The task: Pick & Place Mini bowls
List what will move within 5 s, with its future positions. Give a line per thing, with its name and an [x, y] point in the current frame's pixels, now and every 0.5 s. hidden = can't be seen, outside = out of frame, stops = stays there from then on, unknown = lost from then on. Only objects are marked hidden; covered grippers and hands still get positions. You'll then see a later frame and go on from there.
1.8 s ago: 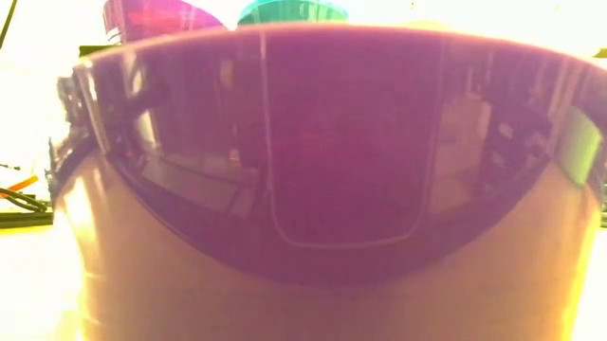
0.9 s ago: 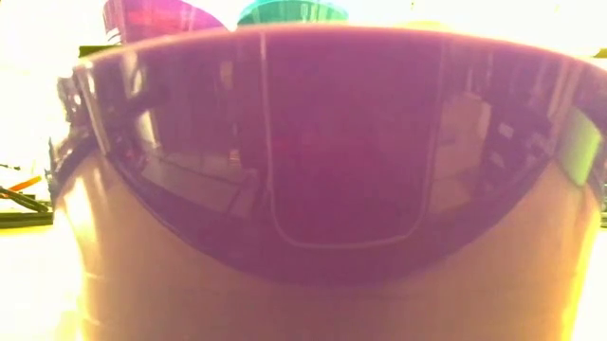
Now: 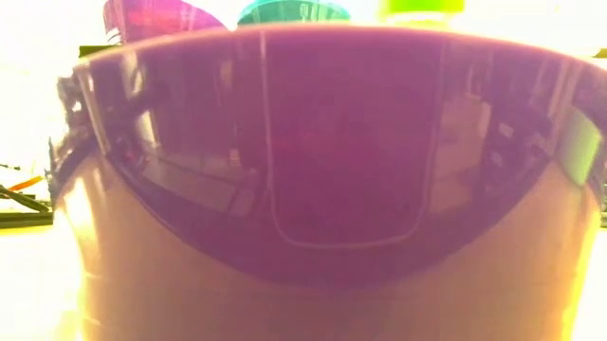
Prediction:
lime green mini bowl: [423, 1] [417, 6] [419, 14] [421, 39] [422, 48] [422, 48] [422, 47] [421, 44] [421, 39] stops

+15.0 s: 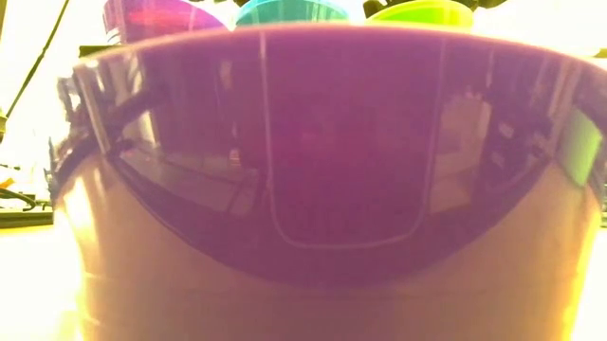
dark purple mini bowl: hidden hidden hidden hidden hidden hidden [167, 20] [168, 25] [169, 32] stops

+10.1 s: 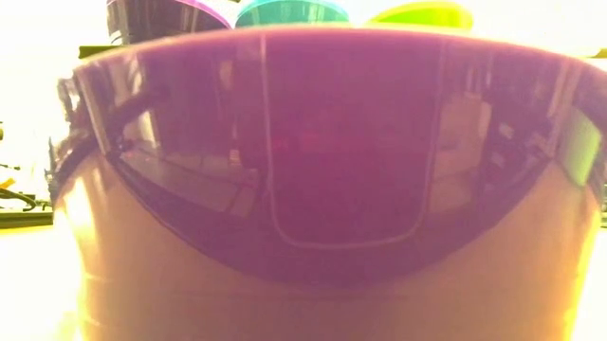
lime green mini bowl: hidden hidden hidden hidden hidden hidden hidden [425, 15] [424, 24] [425, 27] [427, 30]

